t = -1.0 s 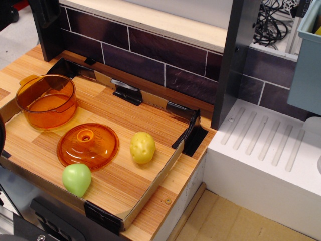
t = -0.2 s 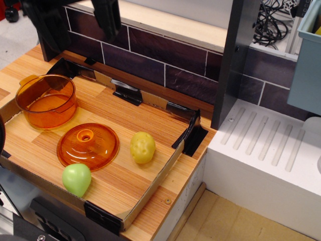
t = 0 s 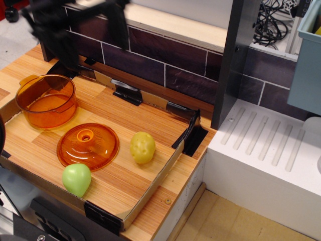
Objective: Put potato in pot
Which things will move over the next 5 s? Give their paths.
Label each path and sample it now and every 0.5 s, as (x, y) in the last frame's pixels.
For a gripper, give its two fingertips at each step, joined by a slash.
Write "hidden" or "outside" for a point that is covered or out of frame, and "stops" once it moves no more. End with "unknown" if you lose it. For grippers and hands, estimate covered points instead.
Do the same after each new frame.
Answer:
yellow potato: (142, 148) (142, 148) (142, 148) (142, 148) (142, 148) (145, 132) (149, 106) (99, 60) (47, 46) (37, 66) (39, 102)
black robot gripper: (73, 67)/(123, 50) (89, 99)/(137, 84) (106, 130)/(151, 119) (116, 140)/(156, 129) (124, 150)/(158, 141) (129, 135)/(158, 125) (131, 108)/(162, 97) (79, 61)/(111, 49) (27, 49)/(57, 38) (17, 63)/(48, 52) (9, 69)/(50, 57)

